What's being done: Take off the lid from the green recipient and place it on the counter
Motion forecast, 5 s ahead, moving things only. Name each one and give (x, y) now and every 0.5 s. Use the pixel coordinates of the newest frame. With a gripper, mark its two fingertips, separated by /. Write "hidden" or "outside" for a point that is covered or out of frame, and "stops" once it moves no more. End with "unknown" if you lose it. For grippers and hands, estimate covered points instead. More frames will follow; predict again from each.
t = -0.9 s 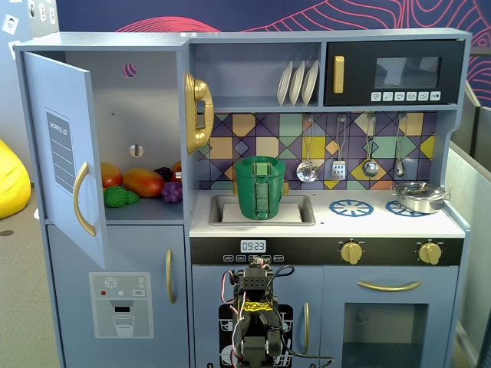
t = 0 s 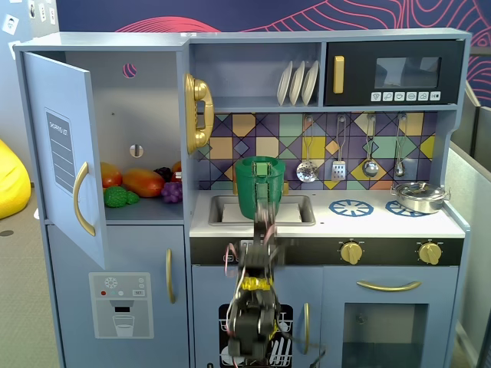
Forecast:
green lid: (260, 166) (260, 166) (260, 165) (259, 164) (259, 163) (321, 161) (350, 190) (350, 210) (349, 212) stops
black robot gripper: (270, 203)/(260, 203) (271, 172)/(251, 172) (270, 168)/(251, 168) (268, 166)/(252, 166) (266, 163)/(253, 163) (320, 164)/(307, 162) (347, 193)/(334, 190) (348, 212)/(335, 208) (320, 226)/(309, 224) (291, 240)/(282, 239) (265, 253)/(259, 253)

